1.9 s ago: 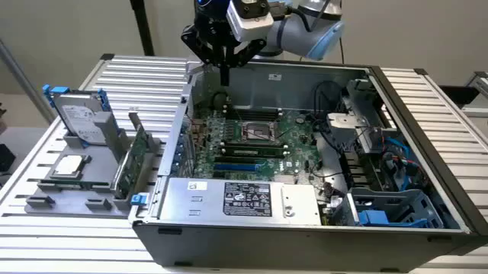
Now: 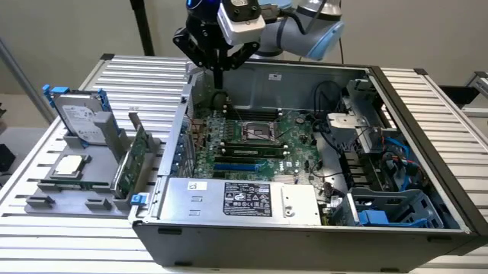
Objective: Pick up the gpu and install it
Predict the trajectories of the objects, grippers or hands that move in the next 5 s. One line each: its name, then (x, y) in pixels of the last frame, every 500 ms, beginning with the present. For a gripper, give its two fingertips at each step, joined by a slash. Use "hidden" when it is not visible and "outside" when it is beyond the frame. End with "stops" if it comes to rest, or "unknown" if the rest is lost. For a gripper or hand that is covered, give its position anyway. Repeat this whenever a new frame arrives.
gripper: (218, 87)/(218, 87) (204, 90)/(204, 90) (191, 92)/(191, 92) (177, 94)/(177, 94) (163, 97)/(163, 97) (149, 101)/(149, 101) (136, 105)/(136, 105) (123, 109)/(123, 109) (113, 113)/(113, 113) stops

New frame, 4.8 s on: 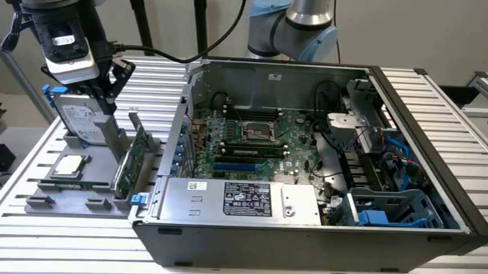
gripper: (112, 114)/(112, 114) (112, 114)/(112, 114) (133, 110)/(87, 108) (135, 110)/(84, 107) (135, 113)/(85, 110) (137, 117)/(87, 115) (138, 122)/(89, 119) (139, 126)/(91, 124) (140, 130)/(93, 128) (141, 134)/(95, 131) (142, 138)/(96, 135)

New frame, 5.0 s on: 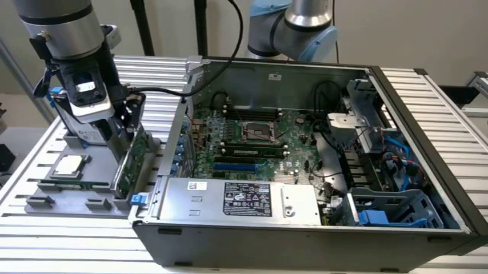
gripper: (142, 138)/(96, 135) (143, 141)/(97, 139) (143, 145)/(98, 143) (144, 149)/(100, 146) (144, 152)/(100, 150) (145, 155)/(102, 154) (146, 158)/(104, 156) stops

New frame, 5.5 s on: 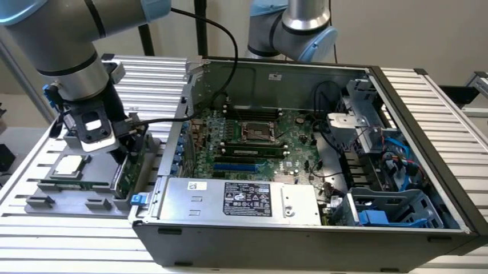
gripper: (148, 160)/(107, 158) (149, 160)/(107, 158) (149, 160)/(108, 158) (131, 163)/(131, 163) stops

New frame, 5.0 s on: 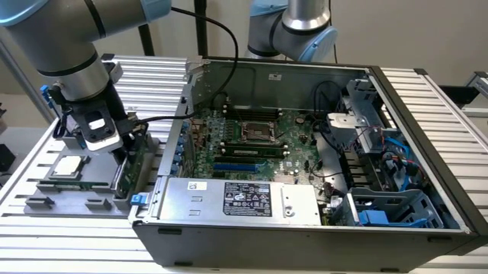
green graphics card: (130, 161) (129, 159) (127, 156) (125, 151) (121, 144) (117, 138) (114, 131) (113, 124) (119, 116) (125, 108) (133, 99)
gripper: (130, 163)/(130, 163) (129, 161)/(129, 161) (128, 157)/(128, 157) (124, 150)/(124, 150) (121, 142)/(121, 142) (117, 133)/(117, 133) (113, 124)/(113, 124) (111, 116)/(111, 116) (116, 107)/(116, 107) (124, 98)/(124, 98) (134, 87)/(134, 87)

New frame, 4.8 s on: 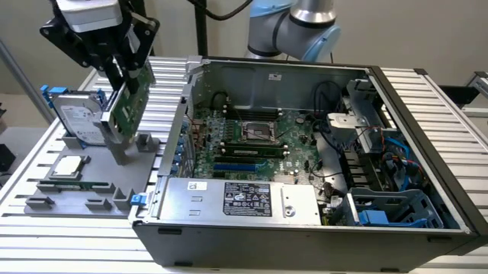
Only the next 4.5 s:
green graphics card: (129, 103) (140, 93) (153, 90) (167, 89) (184, 93) (200, 97) (217, 100) (233, 104) (246, 105) (260, 107)
gripper: (129, 91)/(129, 91) (140, 80)/(140, 80) (154, 75)/(154, 75) (170, 75)/(170, 75) (186, 76)/(186, 76) (203, 81)/(203, 81) (220, 86)/(220, 86) (236, 91)/(236, 91) (251, 95)/(251, 95) (263, 96)/(263, 96)

